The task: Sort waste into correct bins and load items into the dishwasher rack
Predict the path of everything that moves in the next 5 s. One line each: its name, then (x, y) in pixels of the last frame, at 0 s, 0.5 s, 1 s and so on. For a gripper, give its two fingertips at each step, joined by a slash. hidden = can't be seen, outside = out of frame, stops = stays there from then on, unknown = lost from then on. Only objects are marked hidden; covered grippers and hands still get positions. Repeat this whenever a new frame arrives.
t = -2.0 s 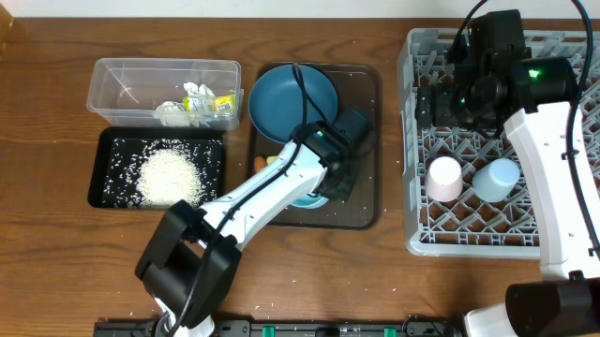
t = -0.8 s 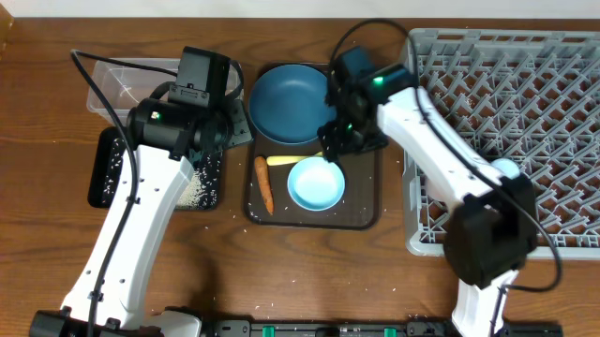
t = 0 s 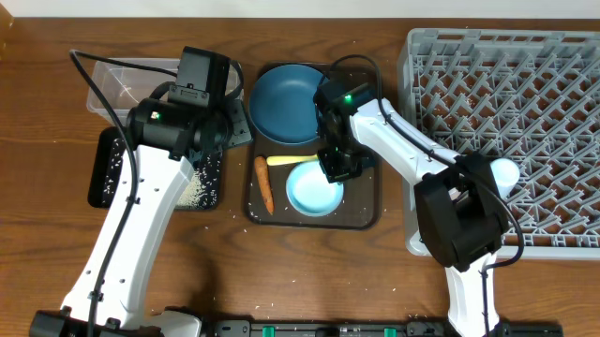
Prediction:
light blue bowl: (314, 188) (348, 135) (427, 72) (508, 26) (496, 44) (481, 56) (466, 89) (464, 95) (464, 95) (464, 95) hidden
dark blue plate: (293, 104) (293, 104) (293, 104) (293, 104) (293, 104) (293, 104) (293, 104) (293, 104) (293, 104) (298, 112) (345, 57)
yellow plastic spoon: (303, 159) (303, 159) (303, 159) (303, 159) (303, 159) (303, 159) (303, 159) (303, 159) (303, 159) (306, 173) (306, 176)
robot's left gripper: (220, 132)/(241, 126) (217, 134)/(244, 125) (210, 136)/(251, 123) stops
robot's right gripper: (339, 181)/(339, 181) (345, 170)/(345, 170) (479, 69)/(479, 69) (520, 36)/(520, 36) (505, 49)/(505, 49) (489, 62)/(490, 61) (430, 78)/(460, 64) (364, 66)/(404, 51) (329, 108)/(352, 108) (339, 112)/(339, 112) (384, 62)/(384, 62)

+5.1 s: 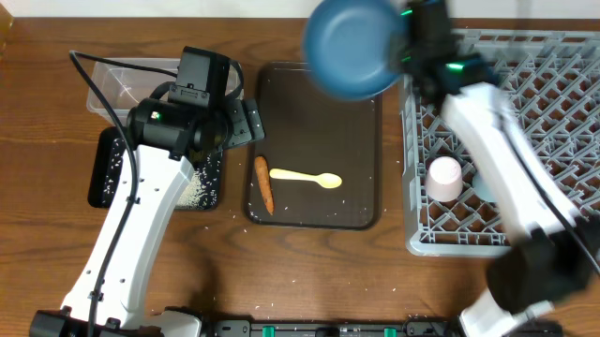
dark blue plate: (354, 46) (461, 13) hidden hidden (558, 76) (554, 80) hidden hidden hidden (541, 90) (541, 90)
robot's left gripper: (208, 136)/(253, 122) (208, 136)/(253, 122) (208, 136)/(253, 122) (208, 136)/(253, 122) (208, 136)/(253, 122) (208, 136)/(253, 122) (208, 136)/(253, 122) (208, 136)/(253, 122) (208, 136)/(253, 122) (208, 136)/(253, 121) (182, 135)/(225, 114)
robot's right gripper: (421, 37)/(421, 37) outside outside outside outside (552, 45)/(564, 38) (529, 59)/(547, 53) (506, 25)/(558, 14) (455, 38)/(509, 31) (357, 95)/(389, 94) (330, 160)/(348, 162)

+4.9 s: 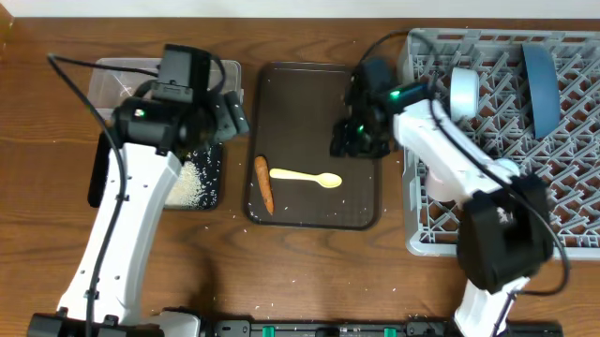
light blue bowl: (464, 95) (464, 95) (464, 95) (464, 95) hidden hidden hidden hidden (460, 92) hidden (453, 86)
yellow plastic spoon: (307, 177) (307, 177) (305, 176) (307, 168) (337, 155) (387, 139) (438, 123) hidden hidden (446, 114) (446, 114)
robot's left gripper: (190, 135)/(234, 116) (172, 137)/(213, 113) stops
robot's right gripper: (331, 153)/(352, 154) (328, 173)/(344, 174) (336, 180)/(336, 180) (334, 174)/(334, 174) (351, 140)/(351, 140) (386, 116)/(386, 116) (463, 101)/(463, 101) (477, 73)/(477, 73) (453, 43)/(453, 43) (428, 44)/(459, 46) (340, 91)/(378, 82)

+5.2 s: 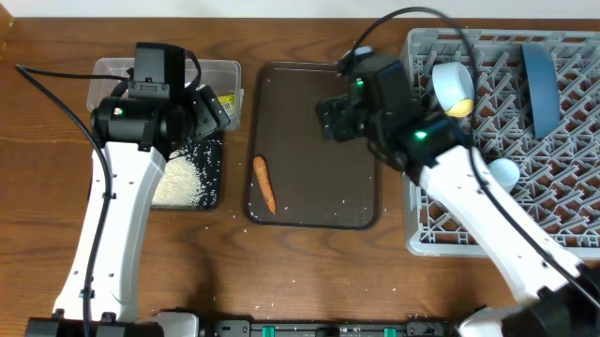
orange carrot: (264, 184) (264, 184) (268, 184) (266, 183) (226, 176) (185, 169) (179, 176) stops
robot's left gripper: (172, 137)/(213, 113) (226, 153)/(267, 141) (250, 178)/(285, 172) (269, 182)/(274, 181) (245, 155)/(251, 154) (166, 156)/(169, 151) (170, 182)/(176, 166) (154, 172)/(165, 139) (135, 162)/(146, 116) stops
robot's right gripper: (317, 109)/(355, 100) (357, 105)/(402, 108) (380, 109)/(425, 117) (380, 110)/(425, 117) (380, 110)/(425, 118) (381, 110)/(425, 118) (381, 113)/(426, 120) (382, 113)/(427, 119) (446, 98)/(509, 103) (511, 149)/(590, 158) (463, 135)/(526, 138)

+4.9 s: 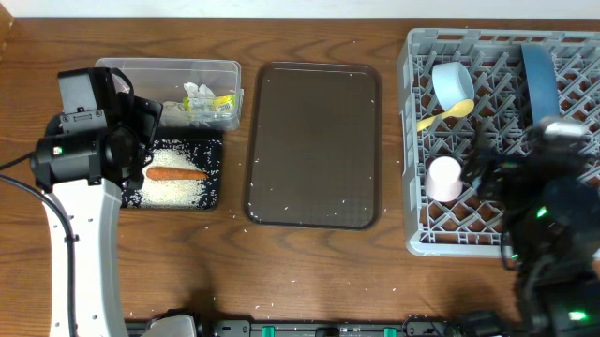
robot's left gripper: (135, 165)/(147, 114) (135, 165)/(148, 114) (135, 165)/(148, 114) (135, 165)/(148, 114) (136, 178)/(150, 128) (110, 153)/(148, 118) (147, 176)/(198, 170) (159, 191)/(208, 188) stops
robot's right gripper: (474, 129)/(540, 134) (427, 190)/(479, 182) (423, 196)/(474, 188) stops

